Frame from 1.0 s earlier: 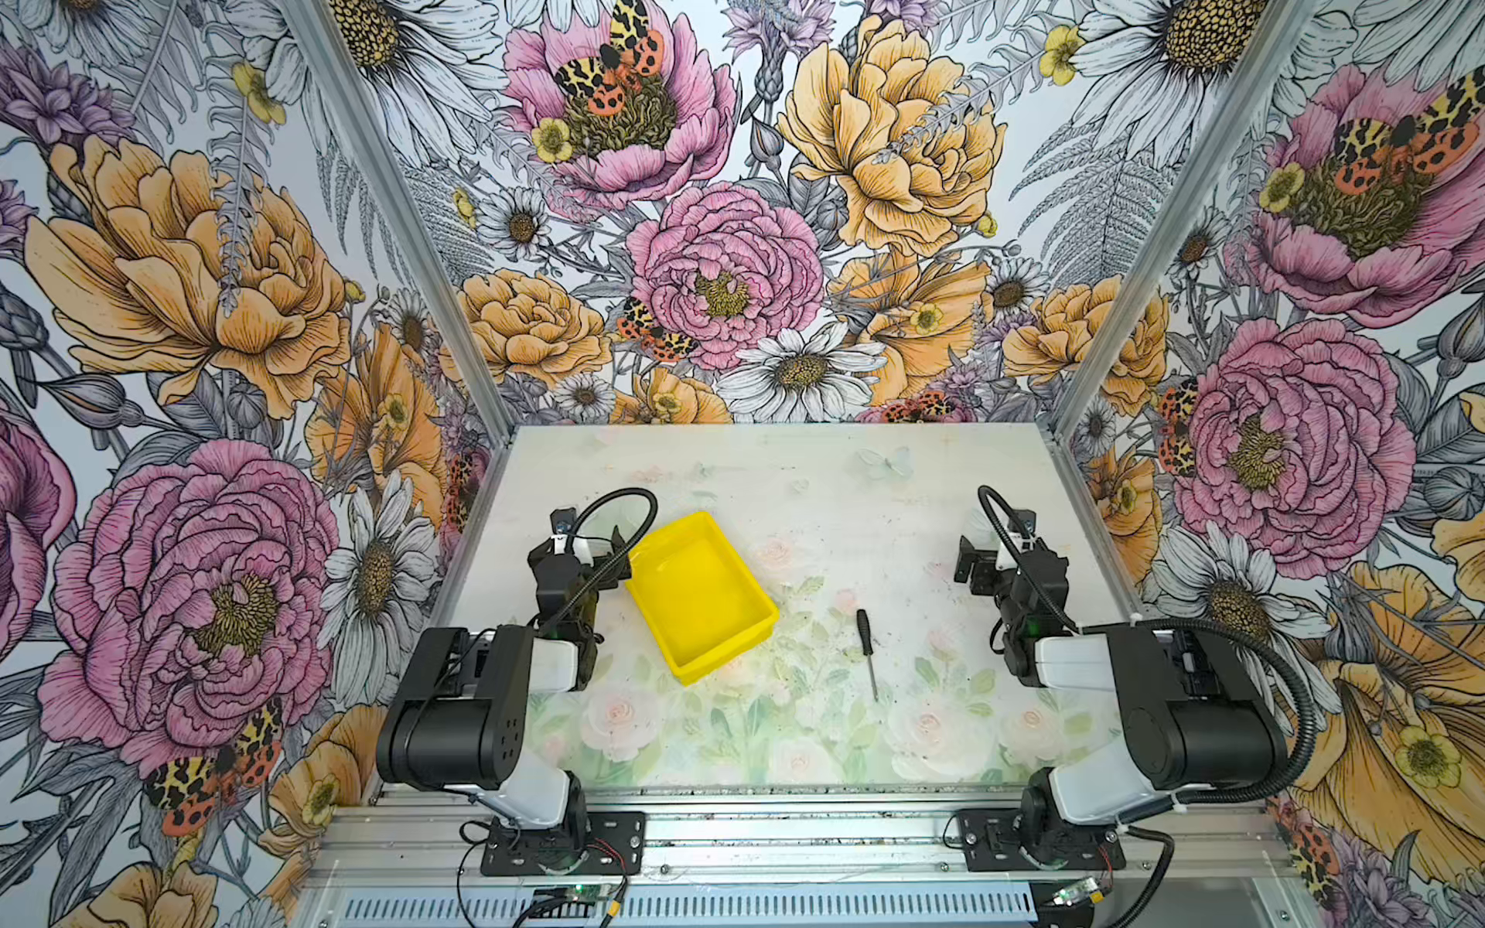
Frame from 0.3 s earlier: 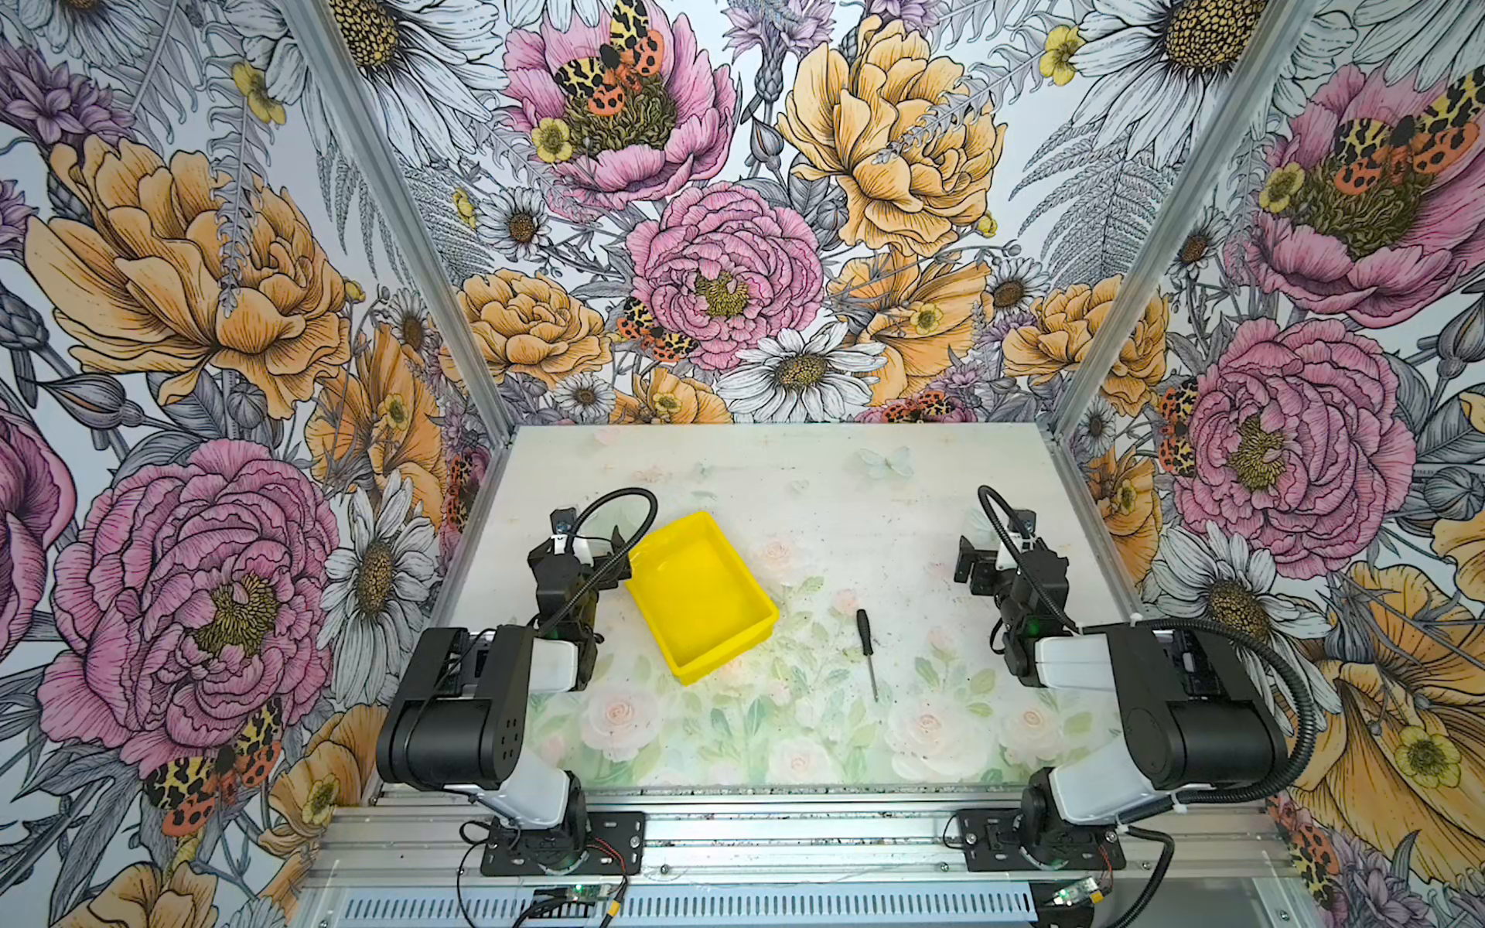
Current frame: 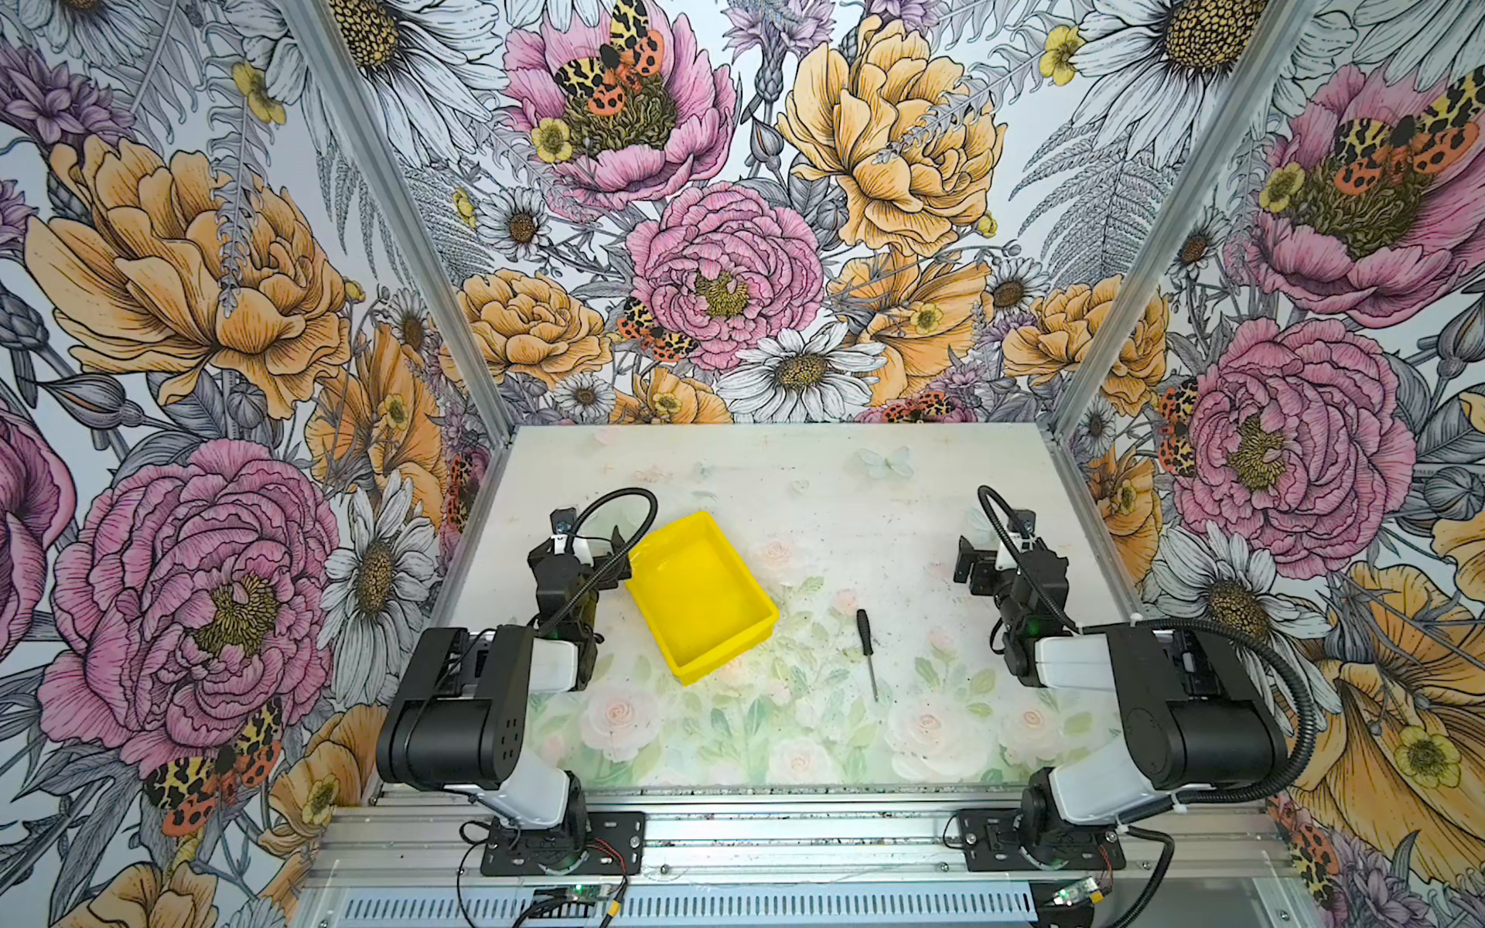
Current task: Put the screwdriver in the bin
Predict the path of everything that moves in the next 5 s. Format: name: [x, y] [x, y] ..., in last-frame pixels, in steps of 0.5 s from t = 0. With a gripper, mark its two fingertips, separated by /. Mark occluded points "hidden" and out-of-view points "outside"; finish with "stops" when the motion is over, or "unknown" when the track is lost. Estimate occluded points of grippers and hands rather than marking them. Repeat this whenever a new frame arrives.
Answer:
black-handled screwdriver: [868, 650] [868, 650] [868, 650] [868, 650] [868, 650] [868, 650] [868, 650] [868, 650] [835, 610] [773, 577] [710, 587]
left gripper: [603, 548]/[624, 566] [603, 537]/[621, 563] [604, 523]/[618, 560] [608, 548]/[622, 585] [623, 561]/[634, 603] [634, 568]/[641, 614] [635, 574]/[642, 620] [638, 580]/[643, 624] stops
right gripper: [956, 578]/[963, 541] [960, 567]/[968, 529] [960, 555]/[972, 516] [924, 597]/[932, 558] [883, 631]/[889, 590] [857, 640]/[860, 602] [853, 638]/[859, 607] [856, 634]/[869, 623] [824, 594]/[838, 584] [761, 560]/[774, 551] [694, 568]/[708, 559]

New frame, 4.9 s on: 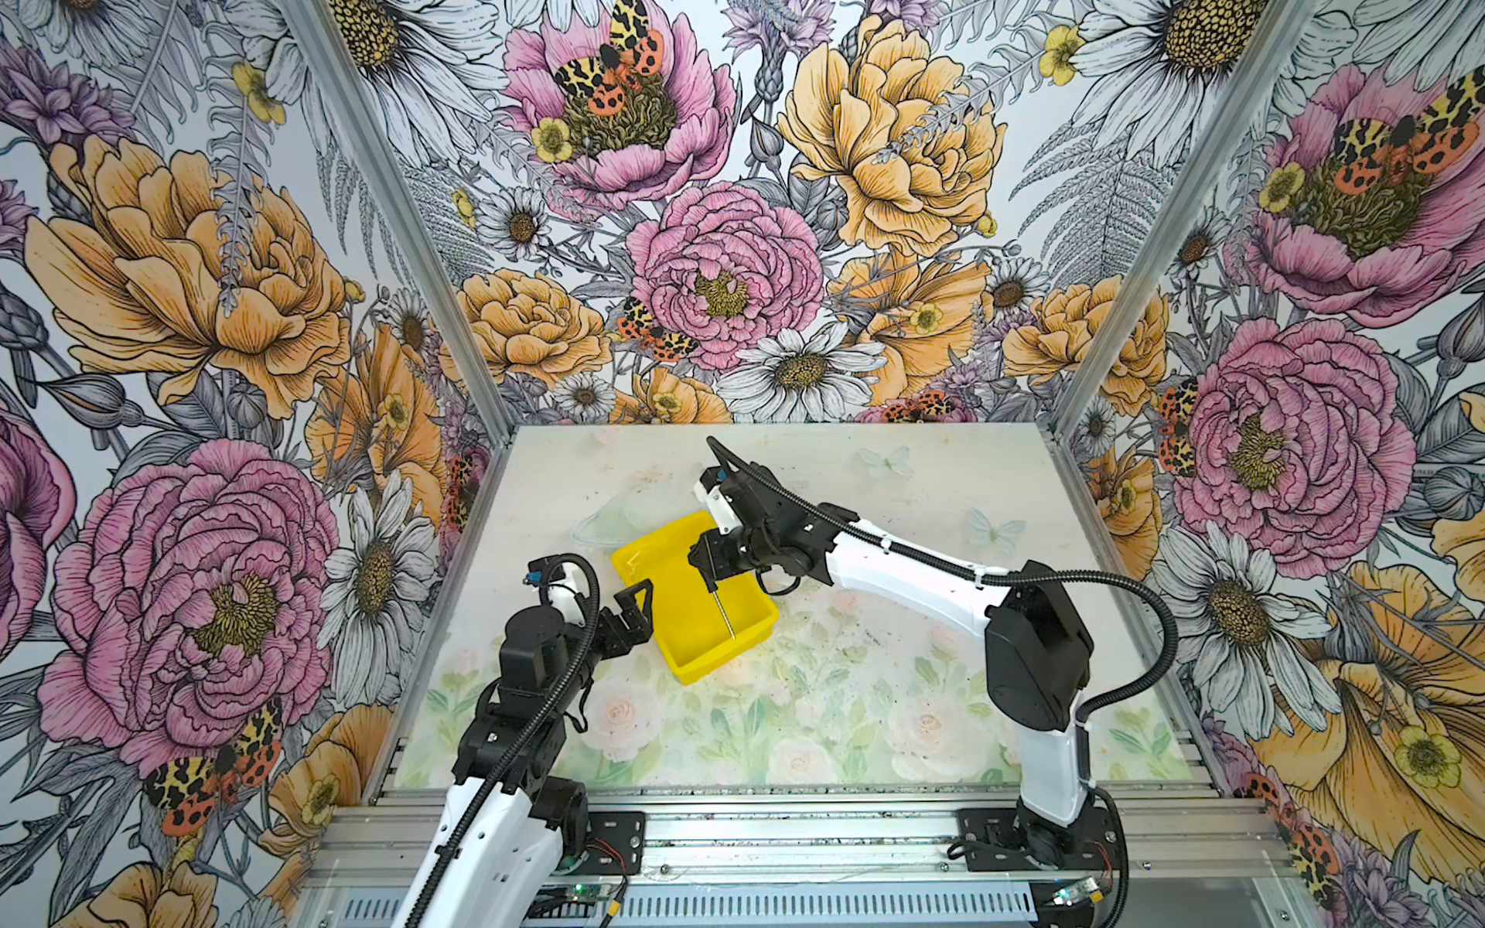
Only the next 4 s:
black-handled screwdriver: [712, 587] [691, 585] [694, 596] [671, 617] stops
left gripper: [647, 582]/[650, 631] [640, 587]/[645, 638] [640, 587]/[645, 638] [640, 589]/[645, 638] [627, 581]/[635, 629] [614, 571]/[625, 616] [604, 558]/[618, 596] [605, 551]/[619, 584] [608, 551]/[624, 579]
right gripper: [696, 568]/[710, 559] [677, 566]/[691, 557] [677, 578]/[691, 568] [675, 578]/[691, 552] [736, 565]/[742, 532] [837, 561]/[842, 523] [946, 572]/[955, 534] [962, 570]/[968, 534] [964, 574]/[972, 537]

